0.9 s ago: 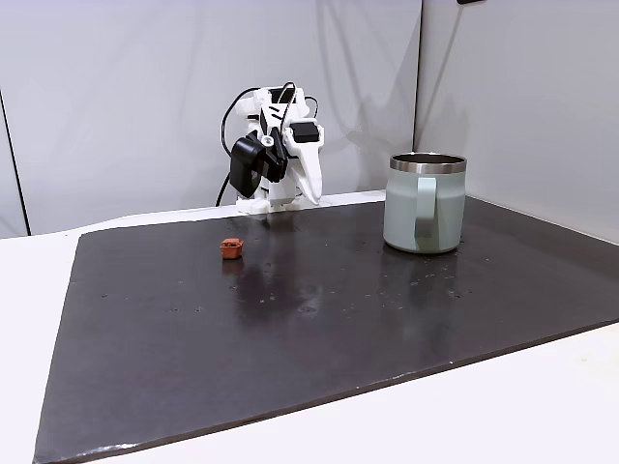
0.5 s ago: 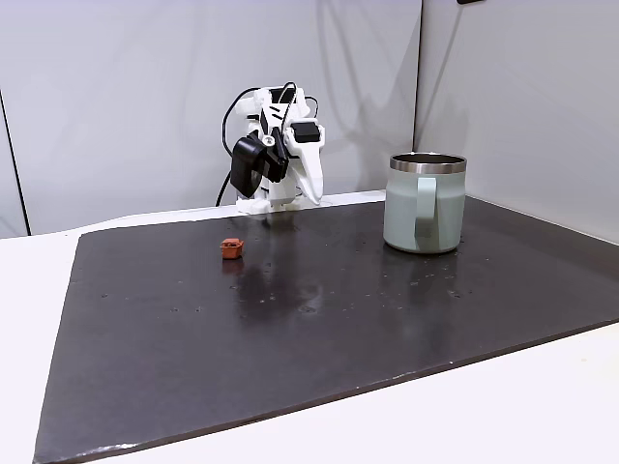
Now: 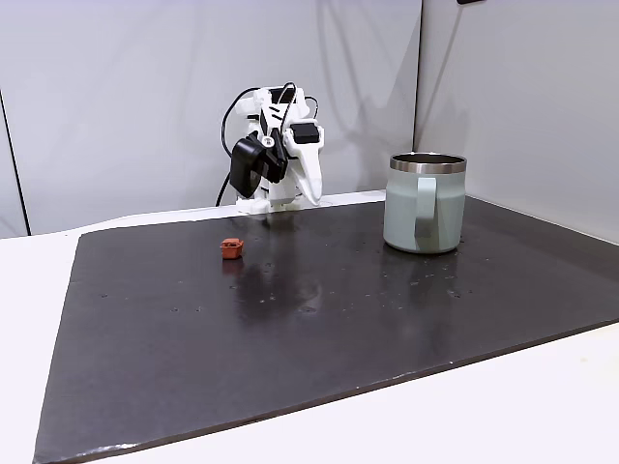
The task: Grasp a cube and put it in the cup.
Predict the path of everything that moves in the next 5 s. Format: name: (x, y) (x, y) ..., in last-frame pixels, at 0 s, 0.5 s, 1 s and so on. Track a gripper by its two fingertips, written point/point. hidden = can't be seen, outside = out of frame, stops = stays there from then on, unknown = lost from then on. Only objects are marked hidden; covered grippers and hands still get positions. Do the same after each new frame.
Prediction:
gripper: (316, 208)/(316, 208) (311, 163)/(311, 163) (276, 118)/(276, 118) (240, 122)/(240, 122) (237, 150)/(237, 150) (236, 165)/(236, 165) (236, 177)/(241, 186) (236, 190)/(240, 202) (228, 213)/(230, 229) (228, 234)/(229, 253) (228, 247)/(229, 267)

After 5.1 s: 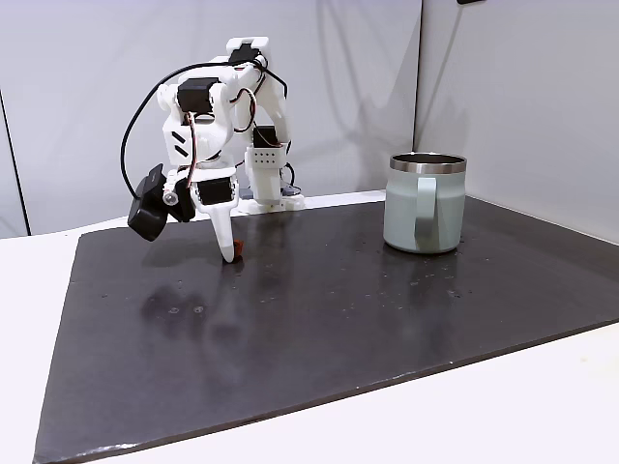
small red cube: (231, 248) (231, 248) (231, 248) (232, 245) (240, 219) (254, 161) (264, 117) (329, 96) (402, 97) (426, 117) (427, 137)
gripper: (228, 249)/(229, 269) (227, 253)/(227, 272) (226, 256)/(226, 266) (225, 254)/(225, 263) (234, 227)/(234, 235) (247, 164)/(249, 165) (258, 128)/(261, 124) (316, 108)/(321, 100) (399, 109)/(410, 103) (418, 124)/(431, 120) (417, 127)/(443, 119)

